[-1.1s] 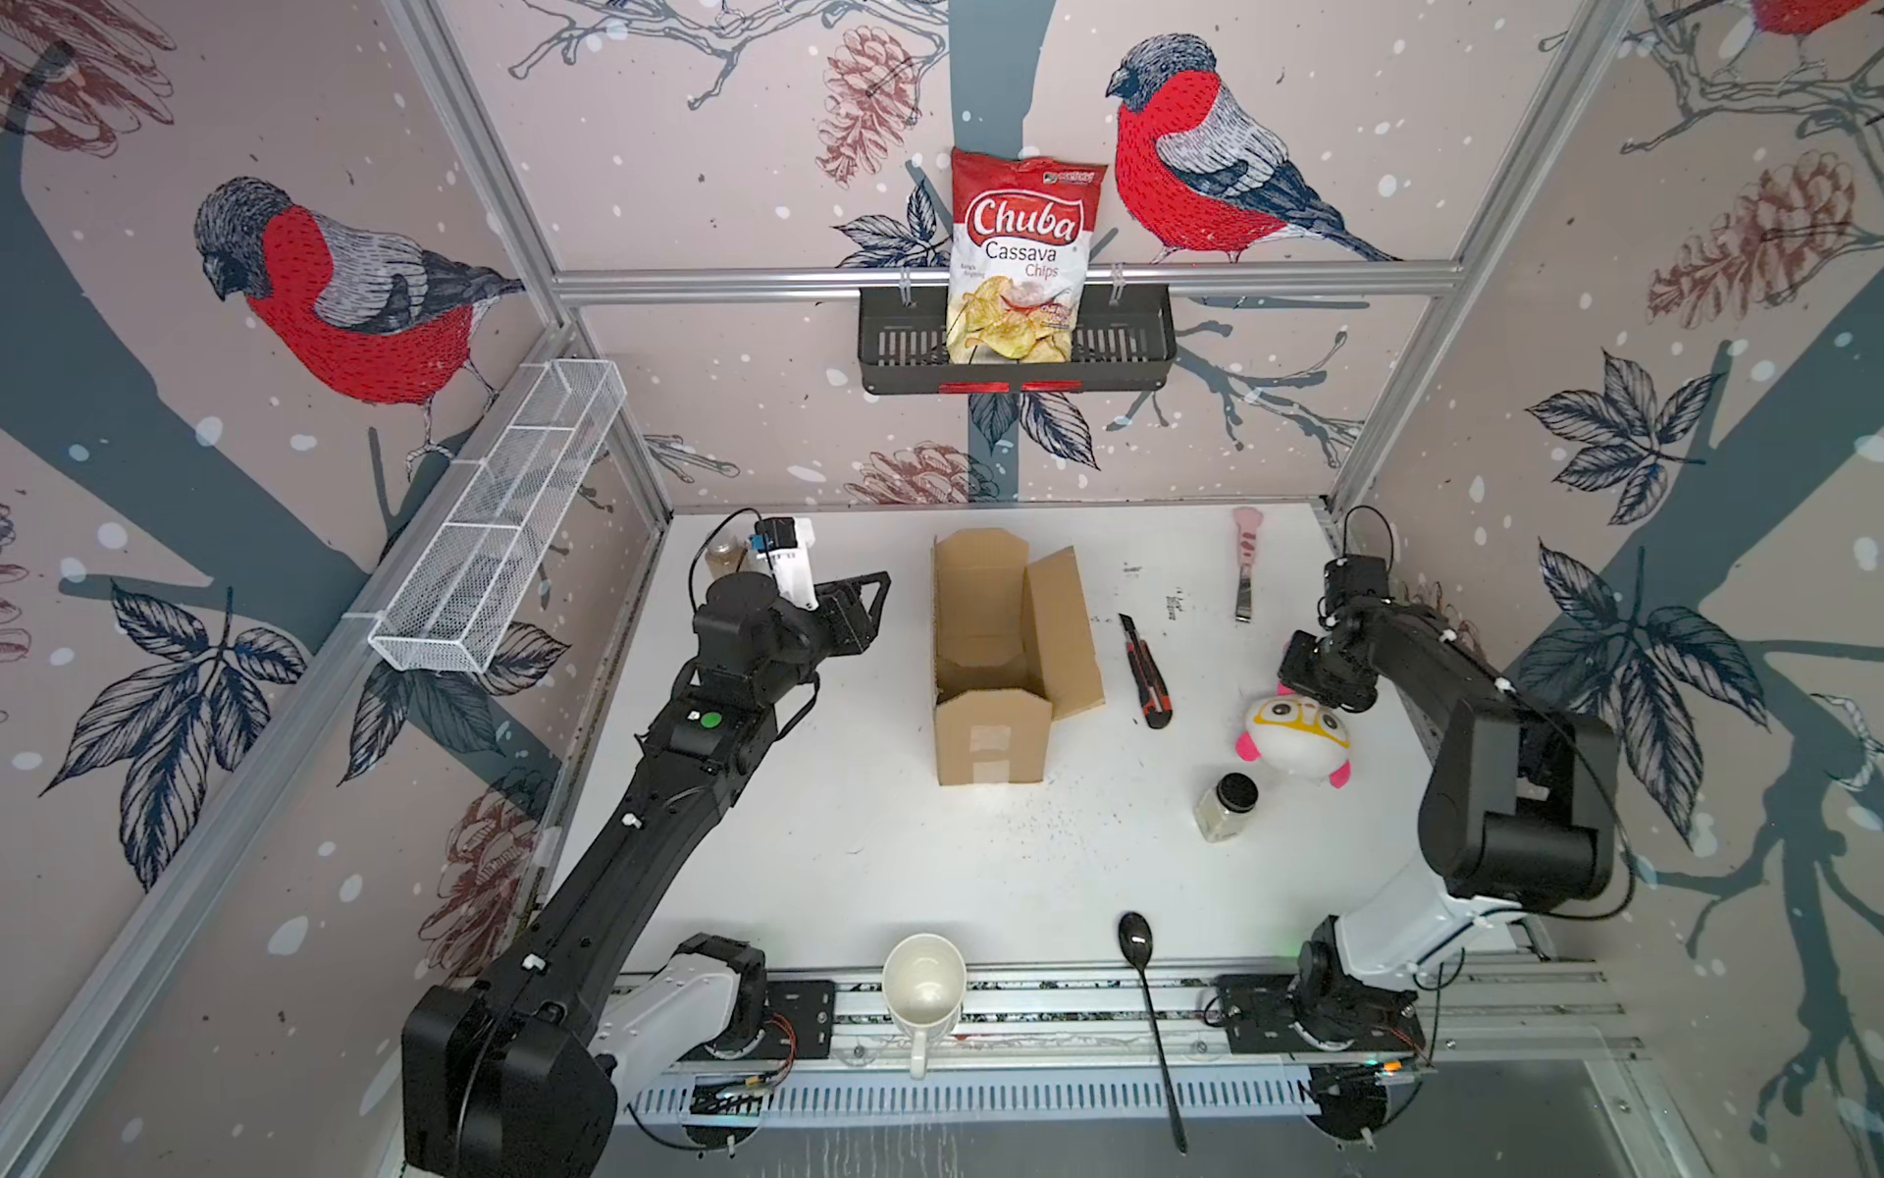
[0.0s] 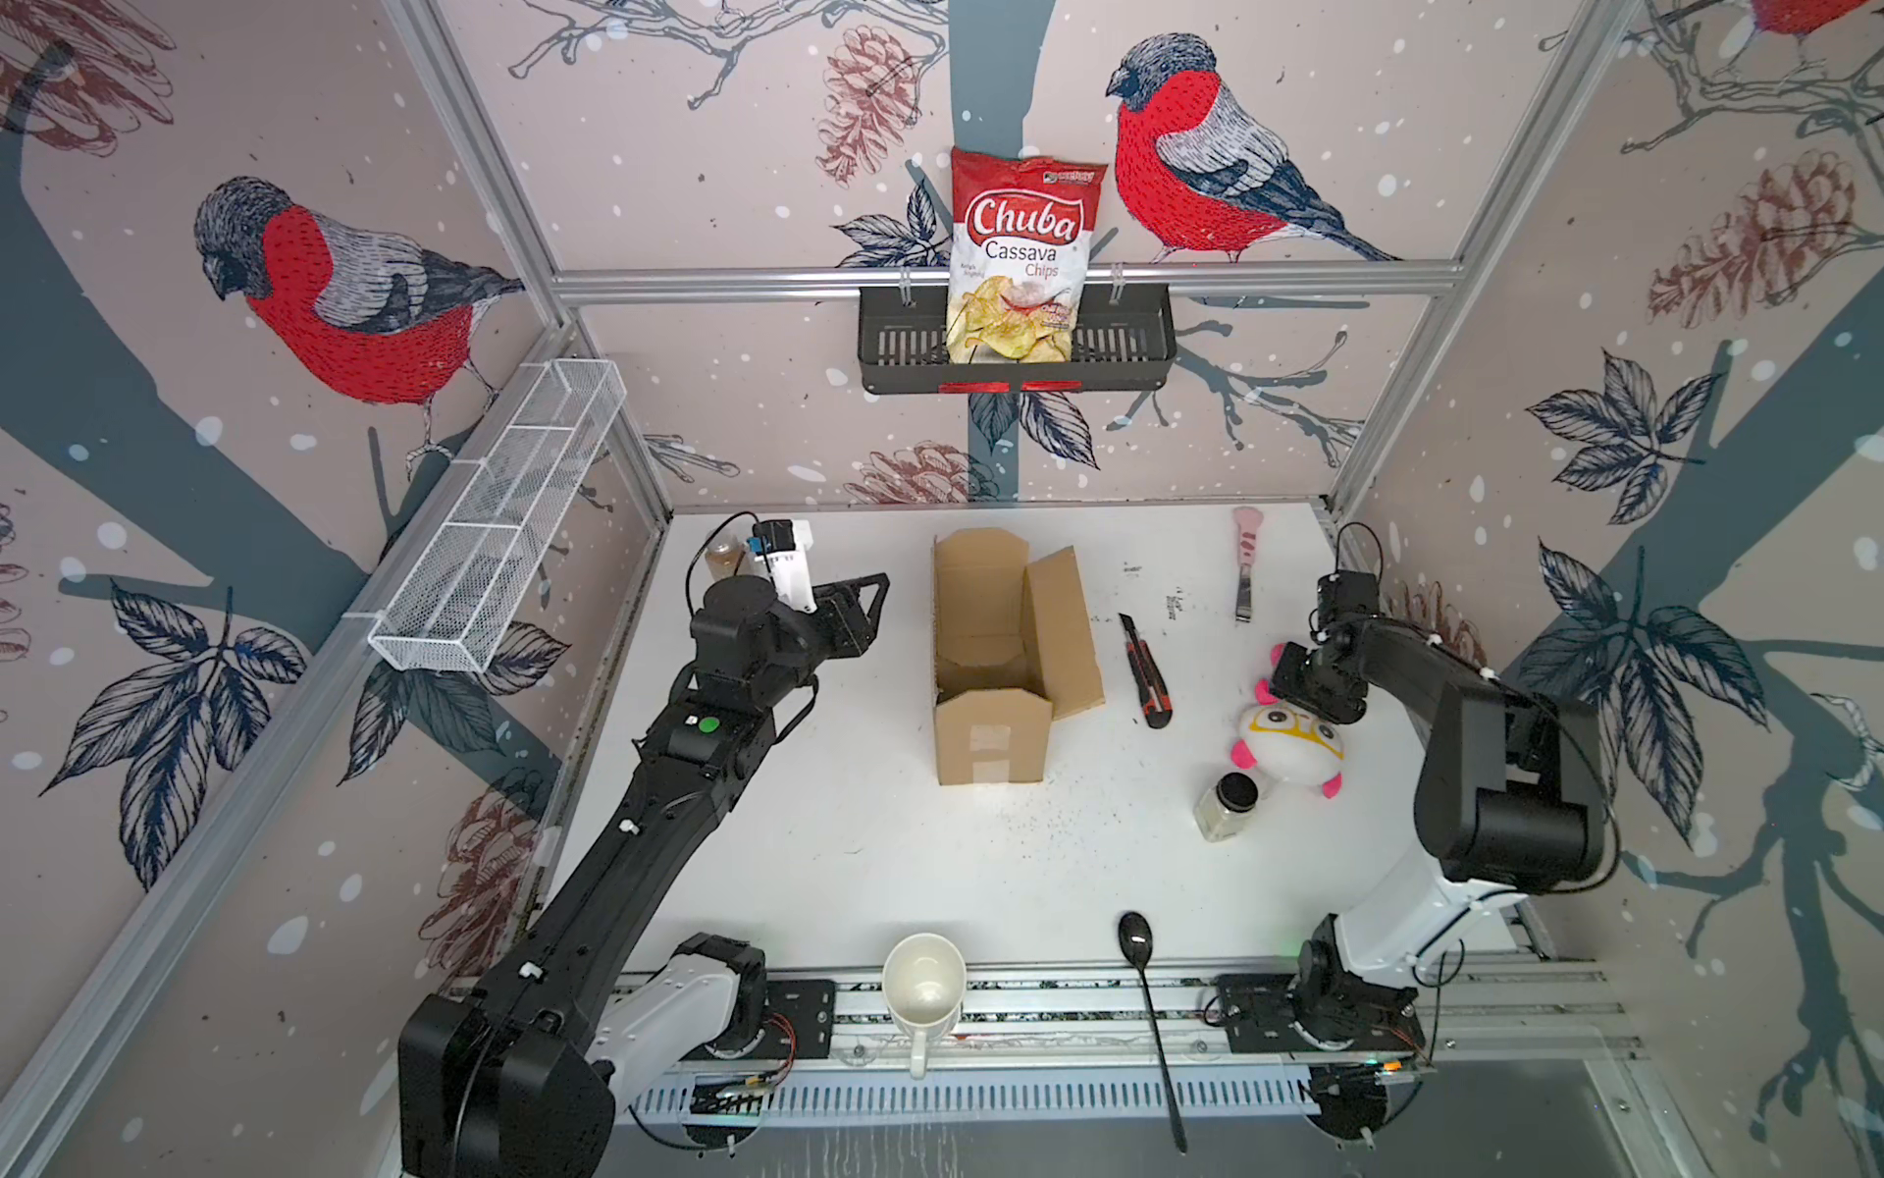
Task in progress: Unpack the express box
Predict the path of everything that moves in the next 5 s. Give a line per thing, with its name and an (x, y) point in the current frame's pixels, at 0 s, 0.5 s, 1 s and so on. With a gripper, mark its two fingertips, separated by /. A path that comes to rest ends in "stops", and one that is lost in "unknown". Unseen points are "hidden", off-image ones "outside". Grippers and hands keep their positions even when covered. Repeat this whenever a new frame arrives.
robot's left gripper: (860, 582)/(886, 578) (859, 584)/(886, 580) (860, 586)/(887, 582) (824, 591)/(886, 583) (759, 627)/(829, 607) (677, 703)/(750, 673) (693, 691)/(764, 668) (708, 677)/(779, 660) stops
robot's right gripper: (1277, 693)/(1309, 708) (1277, 687)/(1319, 707) (1284, 679)/(1333, 702) (1302, 637)/(1368, 665) (1287, 622)/(1372, 653) (1272, 614)/(1357, 639) (1249, 621)/(1334, 638) (1243, 633)/(1329, 648) (1282, 659)/(1363, 685) (1263, 655)/(1341, 673) (1244, 657)/(1319, 670)

